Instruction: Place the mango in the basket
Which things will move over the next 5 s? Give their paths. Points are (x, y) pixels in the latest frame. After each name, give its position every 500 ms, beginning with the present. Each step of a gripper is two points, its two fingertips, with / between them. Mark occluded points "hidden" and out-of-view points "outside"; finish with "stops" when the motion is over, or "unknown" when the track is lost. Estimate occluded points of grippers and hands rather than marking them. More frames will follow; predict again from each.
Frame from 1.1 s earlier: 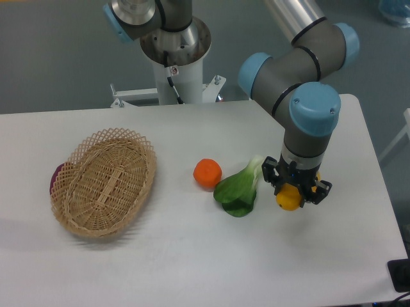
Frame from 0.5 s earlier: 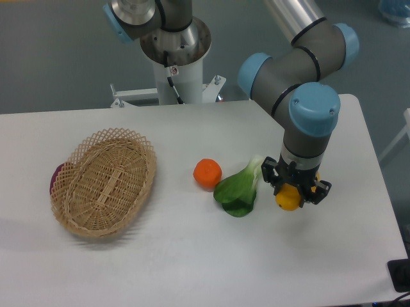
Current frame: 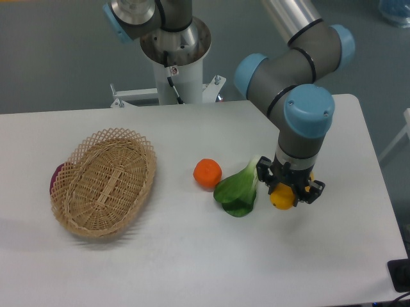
yellow mango: (291, 190) (250, 202) (191, 209) (143, 192) (118, 187) (111, 190) (113, 196) stops
gripper: (295, 201)/(276, 192) (257, 217)/(238, 209) (192, 223)/(174, 213) (136, 204)/(122, 191) (106, 200)/(94, 187) (104, 202)/(91, 187) (107, 205)/(86, 182) (155, 214)/(128, 196) (211, 212)/(181, 196) (267, 199)/(236, 180) (309, 194)/(276, 173)

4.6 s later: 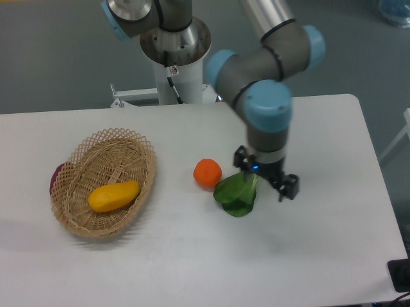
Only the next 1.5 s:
gripper: (279, 197)/(248, 178) (314, 194)/(282, 173) stops

